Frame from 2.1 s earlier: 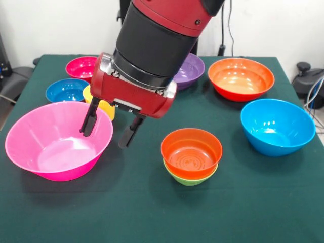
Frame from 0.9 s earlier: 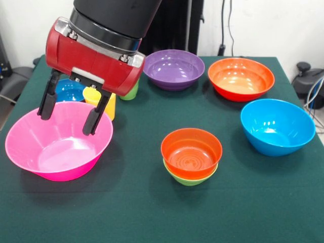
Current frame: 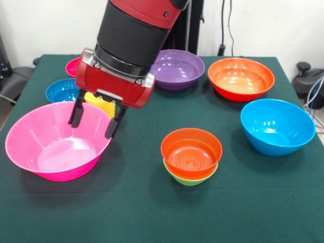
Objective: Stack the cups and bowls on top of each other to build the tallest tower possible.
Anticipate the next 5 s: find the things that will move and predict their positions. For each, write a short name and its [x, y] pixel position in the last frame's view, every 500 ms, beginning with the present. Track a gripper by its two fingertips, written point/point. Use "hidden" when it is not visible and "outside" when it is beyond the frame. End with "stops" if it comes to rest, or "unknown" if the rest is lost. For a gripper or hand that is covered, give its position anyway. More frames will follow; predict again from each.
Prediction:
gripper: [109, 141]/[82, 133] [118, 145]/[94, 138] [122, 156]/[100, 150] [125, 163]/[104, 158] [127, 165]/[106, 160] [127, 163]/[106, 158] [123, 151]/[101, 146] [114, 142]/[92, 136] [105, 140]/[84, 133] [104, 141]/[82, 135] [102, 144]/[81, 138]

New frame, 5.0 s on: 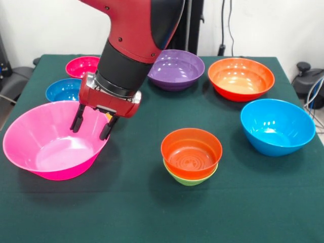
large pink bowl: [57, 140] [57, 140] [57, 140] [58, 139] [61, 136] [62, 137] [63, 140] stops
gripper: [102, 144]/[81, 138] [103, 142]/[83, 136] [105, 141]/[85, 136] [107, 146]/[87, 141] [110, 148]/[89, 143] [111, 147]/[91, 142] [113, 138]/[93, 132] [113, 135]/[92, 129] [115, 137]/[94, 132] [119, 140]/[98, 135] [119, 140]/[99, 135]

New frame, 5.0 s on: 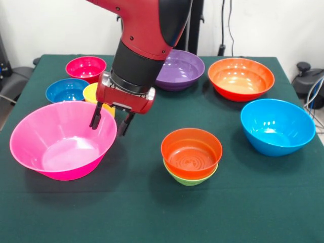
large pink bowl: [63, 140] [63, 140] [63, 140] [65, 140] [64, 141] [57, 141] [52, 140] [44, 127] [49, 99] [69, 81] [95, 73]
gripper: [119, 140]/[99, 135] [120, 141]/[100, 136] [126, 145]/[107, 140] [133, 147]/[114, 143] [113, 142]/[113, 142] [108, 142]/[108, 142] [103, 139]/[103, 139] [99, 126]/[99, 126] [110, 98]/[110, 98] [136, 76]/[136, 76] [164, 70]/[164, 70]

